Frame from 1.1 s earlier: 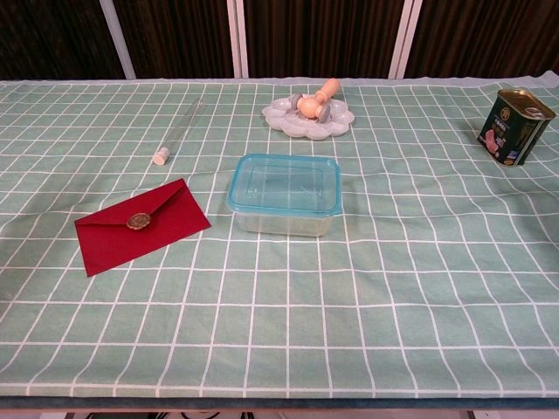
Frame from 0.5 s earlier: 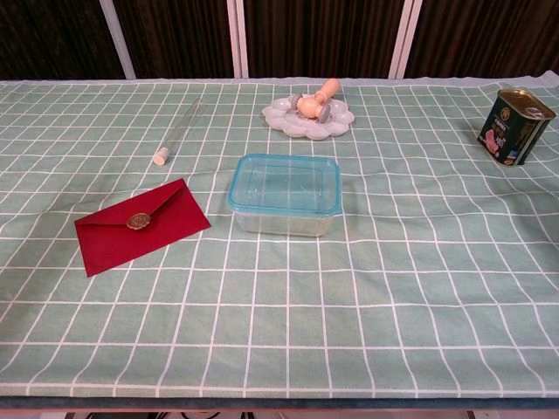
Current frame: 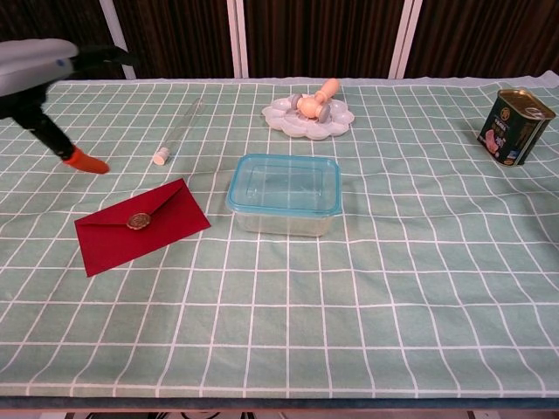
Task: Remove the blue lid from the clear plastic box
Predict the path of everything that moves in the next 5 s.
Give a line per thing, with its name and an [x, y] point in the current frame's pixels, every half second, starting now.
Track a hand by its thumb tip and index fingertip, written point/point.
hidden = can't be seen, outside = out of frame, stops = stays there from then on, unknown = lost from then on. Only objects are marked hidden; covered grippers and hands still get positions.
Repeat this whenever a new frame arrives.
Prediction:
blue plastic lid: [285, 184] [285, 184] [285, 184] [293, 187] [330, 198] [359, 198] [363, 201] [364, 203] [364, 195] [362, 198] [361, 200]
clear plastic box: [285, 197] [285, 197] [285, 197] [293, 199] [328, 210] [357, 211] [362, 214] [362, 216] [362, 209] [360, 212] [360, 214]
left robot hand: [107, 169]/[137, 61] [235, 199]/[264, 108] [274, 220]/[300, 138] [288, 234]/[316, 157] [315, 243]/[360, 170] [341, 244]/[394, 172] [345, 246]/[400, 174] [344, 248]/[401, 175] [345, 241]/[401, 168] [341, 244]/[398, 172] [342, 247]/[397, 174]
right robot hand: outside outside outside outside outside [469, 209]/[466, 98] [399, 256]/[396, 149] [394, 248]/[397, 140] [393, 247]/[398, 140] [393, 243]/[401, 135] [394, 241]/[405, 134]

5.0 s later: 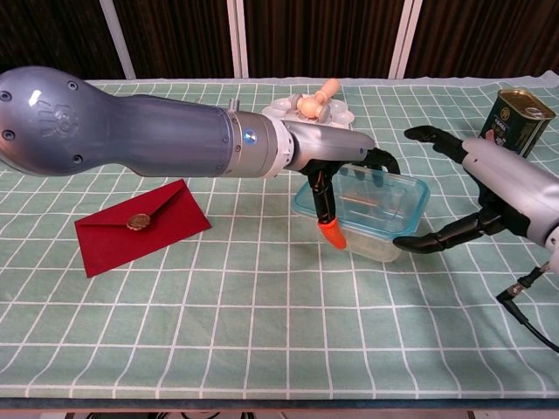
blue plastic lid: [361, 200] [359, 200] [361, 202] [372, 203] [379, 197] [389, 184] [395, 188] [405, 181] [439, 157] [528, 173] [550, 225]
clear plastic box: [360, 214] [359, 217] [361, 219] [371, 225] [374, 224] [378, 223] [368, 227] [352, 231] [346, 232] stops
left robot hand: [342, 247]/[397, 174] [339, 251]/[393, 177] [341, 251]/[397, 179] [358, 256]/[407, 180] [355, 251]/[406, 174] [349, 243]/[404, 163] [340, 229]/[395, 145] [310, 197]/[364, 107] [247, 169]/[299, 68] [145, 148]/[196, 31] outside
right robot hand: [394, 241]/[405, 134] [390, 230]/[407, 120] [389, 227]/[409, 118] [387, 230]/[404, 116] [389, 217]/[403, 137] [394, 199]/[415, 188] [404, 189]/[430, 189] [412, 157]/[430, 150] [447, 128]/[465, 120] [535, 140]/[552, 131] outside

